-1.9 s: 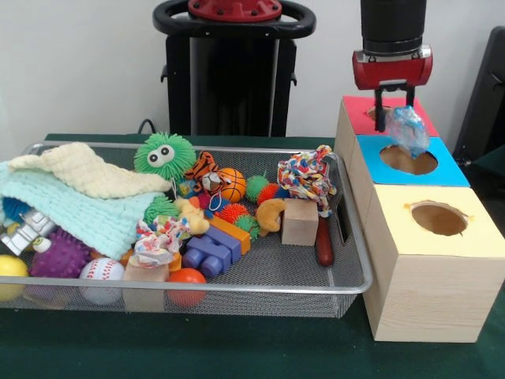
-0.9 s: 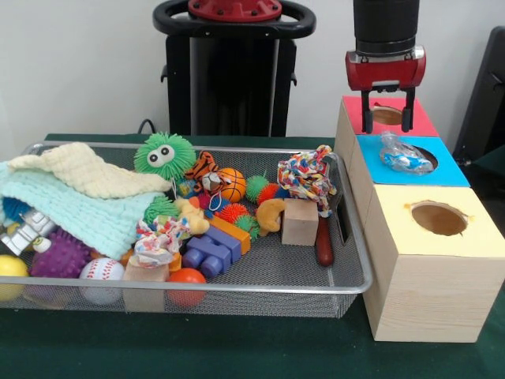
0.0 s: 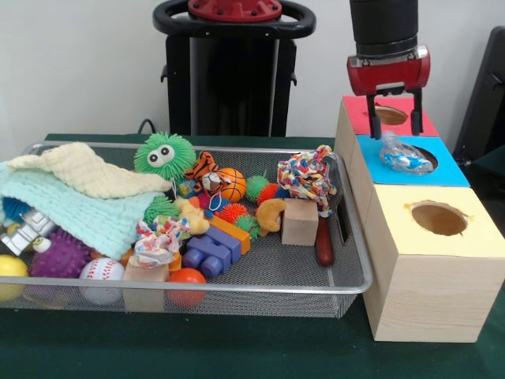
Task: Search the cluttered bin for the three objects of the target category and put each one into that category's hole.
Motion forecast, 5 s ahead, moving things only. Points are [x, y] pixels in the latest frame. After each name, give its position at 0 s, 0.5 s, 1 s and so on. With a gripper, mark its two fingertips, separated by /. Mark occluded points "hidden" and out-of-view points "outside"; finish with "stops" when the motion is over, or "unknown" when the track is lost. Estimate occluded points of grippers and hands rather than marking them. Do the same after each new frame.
blue toy in clear plastic wrap: [405, 156] [407, 156] [408, 156] [408, 156] [408, 156] [408, 156] [412, 156] [425, 154] [434, 153] [426, 155] [419, 155]
gripper: [407, 133]/[378, 137] [415, 135]/[386, 139] [416, 135]/[387, 139] [416, 135]/[387, 139] [416, 135]/[387, 139] [415, 135]/[386, 140] [415, 137]/[386, 142] [428, 140]/[399, 146] [434, 138]/[405, 145] [438, 134]/[409, 140] [430, 132]/[402, 137]

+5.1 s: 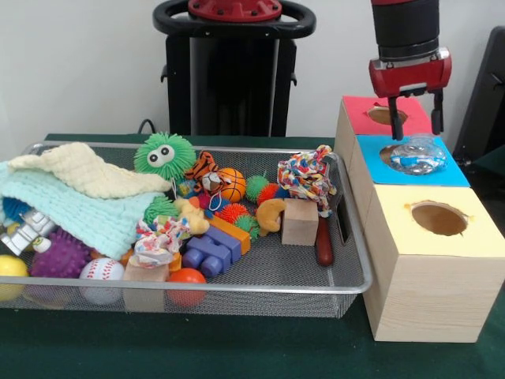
blue toy in clear plastic wrap: [418, 156] [417, 156] [417, 156] [417, 156] [422, 156] [422, 156] [428, 152] [418, 155] [412, 158] [413, 165] hidden
gripper: [432, 132]/[404, 138] [420, 133]/[392, 137] [416, 134]/[388, 138] [414, 140]/[385, 144] [420, 142]/[391, 147] [428, 142]/[400, 148] [430, 142]/[401, 147] [430, 141]/[401, 145] [418, 144]/[390, 148] [415, 146]/[387, 149] [411, 146]/[382, 149]

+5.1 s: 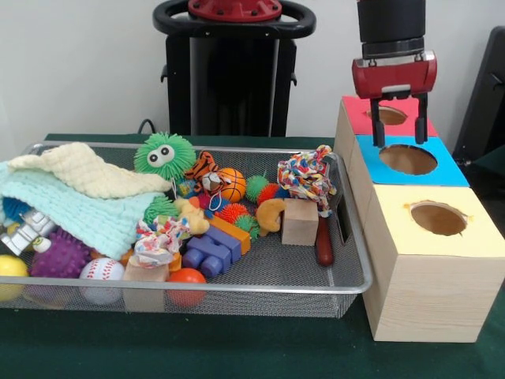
gripper: [408, 139]/[378, 142] [395, 119]/[363, 119] [387, 102]/[357, 98] [372, 106]/[346, 99] [352, 131]/[327, 123] [345, 137]/[321, 129] [328, 143]/[304, 135] [300, 162]/[274, 156] [253, 151]/[228, 143] [274, 158]/[245, 154] [326, 178]/[296, 181]

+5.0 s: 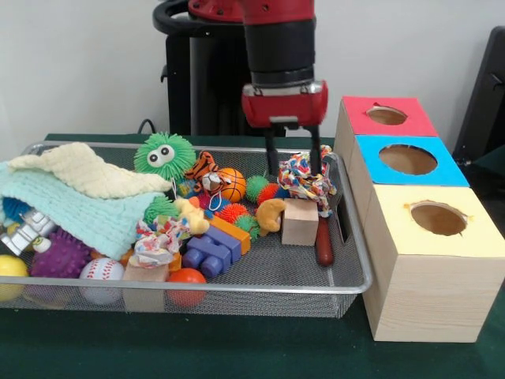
gripper: [308, 173]/[278, 174] [357, 186]/[329, 194] [345, 192]/[319, 199] [343, 190]/[317, 196] [341, 193]/[315, 196] [339, 193]/[312, 193] [311, 209]/[284, 209] [257, 222]/[231, 220] [275, 223]/[249, 223] stops

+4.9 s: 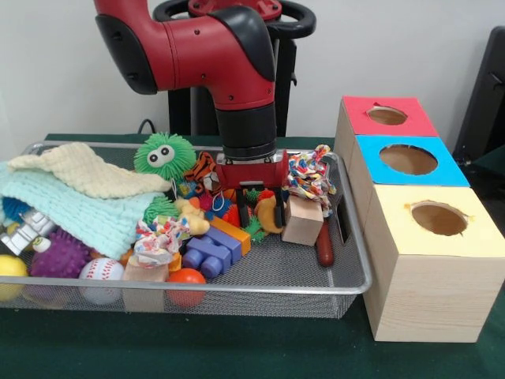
crumpled multicolored paper: [309, 177] [309, 177] [309, 177] [311, 177] [320, 175] [324, 174] [329, 182] [341, 182] [343, 183] [336, 187] [328, 196]
wooden cube: [303, 220] [302, 220] [302, 220] [303, 219] [294, 223] [294, 223] [294, 223] [301, 239] stops
small tan plush animal: [270, 215] [269, 213] [268, 210] [270, 205] [263, 201] [264, 203] [265, 205] [270, 220] [270, 220] [268, 221] [264, 222]
gripper: [274, 224]/[248, 225] [273, 222]/[248, 222] [273, 217]/[248, 217] [276, 206]/[251, 206] [289, 188]/[265, 188] [296, 188]/[273, 189] [308, 200]/[283, 203] [326, 202]/[302, 207] [319, 201]/[294, 206] [305, 203]/[279, 206] [293, 206]/[266, 205]

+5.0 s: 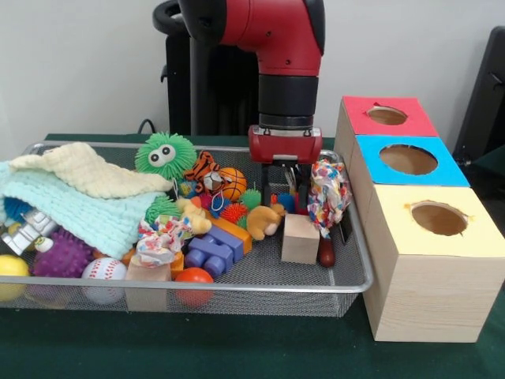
crumpled multicolored paper: [328, 196] [319, 201] stops
small tan plush animal: [264, 222] [256, 221] [249, 216] stops
gripper: [294, 205]/[268, 205] [275, 214]/[248, 211] [256, 212]/[228, 208] [204, 182]/[173, 178] [192, 160]/[161, 154] [212, 152]/[183, 142] [157, 148]/[135, 134] [120, 137]/[101, 121] [76, 158]/[60, 144] [81, 182]/[64, 172] [81, 186]/[63, 178]

